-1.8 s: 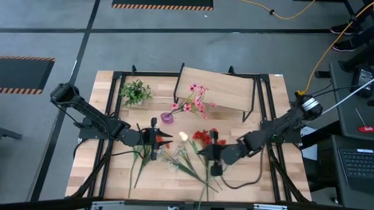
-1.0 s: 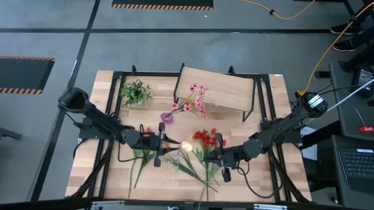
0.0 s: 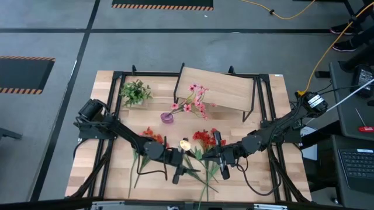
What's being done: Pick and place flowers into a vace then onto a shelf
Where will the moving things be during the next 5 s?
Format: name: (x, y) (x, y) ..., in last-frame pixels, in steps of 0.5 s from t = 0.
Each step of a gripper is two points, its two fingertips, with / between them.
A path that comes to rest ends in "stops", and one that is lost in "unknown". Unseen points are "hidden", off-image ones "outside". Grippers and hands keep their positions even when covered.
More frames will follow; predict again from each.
cream tulip: (198, 155) (198, 155) (198, 156) (197, 160) (196, 159) (183, 149) (162, 127) (153, 113) (150, 107) (151, 107) (153, 107)
robot's left gripper: (202, 161)/(200, 171) (203, 160)/(201, 170) (204, 159)/(202, 167) (203, 162)/(203, 162) (201, 160)/(201, 160) (188, 146)/(188, 146) (168, 127)/(168, 127) (158, 114)/(158, 114) (153, 107)/(153, 107) (155, 105)/(155, 106) (157, 108)/(157, 108)

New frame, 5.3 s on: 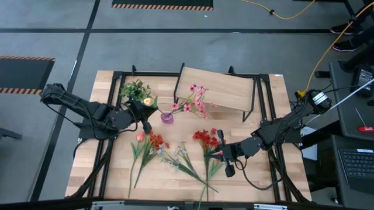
cream tulip: (154, 107) (159, 107) (163, 106) (167, 107) (175, 109) stops
robot's left gripper: (158, 107)/(158, 108) (162, 106)/(162, 106) (164, 105)/(165, 107) (163, 105)/(166, 110) (160, 107)/(163, 112) (161, 121)/(163, 128) (173, 138)/(173, 143) (177, 141)/(177, 146) (181, 138)/(180, 143) stops
robot's right gripper: (204, 157)/(204, 156) (204, 157)/(204, 156) (205, 156)/(204, 156) (205, 156)/(205, 156) (205, 157)/(205, 156) (205, 157)/(205, 156) (205, 156)/(205, 156) (205, 154)/(205, 154) (206, 142)/(206, 142) (212, 149)/(212, 149) (210, 158)/(210, 158)

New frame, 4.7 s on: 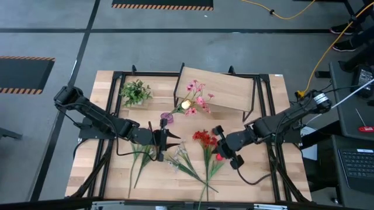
red tulip: (212, 174) (212, 174) (212, 174) (212, 174) (212, 174) (212, 174) (212, 174) (211, 174) (209, 173) (207, 169) (202, 158)
robot's right gripper: (213, 153)/(213, 153) (209, 161)/(209, 161) (211, 167)/(210, 165) (211, 169)/(210, 167) (213, 174)/(210, 167) (213, 178)/(209, 171) (212, 177)/(210, 170) (213, 176)/(210, 169) (212, 173)/(211, 171) (208, 169)/(208, 169) (206, 156)/(206, 156)

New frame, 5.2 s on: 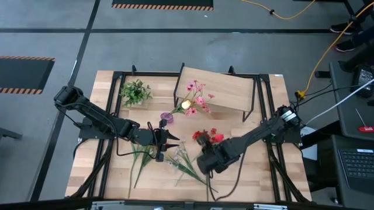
red tulip: (200, 153) (197, 144) (193, 140) (188, 137) (184, 135) (183, 133) (182, 134) (183, 134) (182, 136) (177, 129) (172, 116)
robot's left gripper: (180, 140)/(179, 145) (182, 136)/(182, 145) (182, 136)/(183, 143) (183, 134)/(185, 141) (184, 132)/(185, 138) (183, 132)/(184, 134) (183, 133)/(183, 133) (183, 139)/(183, 139) (180, 141)/(180, 141) (175, 140)/(175, 140) (171, 119)/(171, 120)
robot's right gripper: (204, 151)/(204, 151) (201, 141)/(201, 141) (196, 138)/(196, 138) (187, 133)/(187, 133) (185, 131)/(185, 131) (185, 130)/(185, 129) (186, 135)/(184, 132) (190, 142)/(187, 138) (197, 150)/(197, 150) (203, 148)/(203, 148) (207, 147)/(207, 146)

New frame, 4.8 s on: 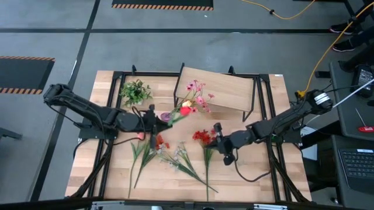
red tulip: (173, 121) (171, 110) (168, 99) (167, 90) (168, 91) (172, 93) (176, 99) (178, 102) (180, 104) stops
robot's left gripper: (172, 126)/(172, 126) (172, 110)/(172, 110) (171, 96)/(171, 96) (169, 96)/(169, 96) (169, 96)/(169, 96) (175, 98)/(175, 99) (177, 103)/(177, 104) (177, 106)/(178, 107) (174, 104)/(175, 110) (167, 105)/(168, 112) (165, 116)/(165, 123)
robot's right gripper: (205, 147)/(205, 147) (206, 143)/(206, 143) (205, 143)/(205, 143) (204, 140)/(204, 140) stops

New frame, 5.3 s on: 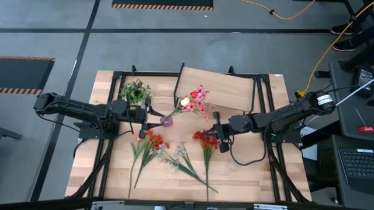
robot's left gripper: (165, 117)/(164, 125) (168, 119)/(167, 125) (165, 126)/(166, 130) (162, 138)/(164, 142) (156, 149)/(158, 152) (152, 154)/(155, 158) (145, 155)/(148, 158) (143, 158)/(146, 161) (144, 157)/(147, 160) (146, 156)/(148, 157) (143, 157)/(148, 161)

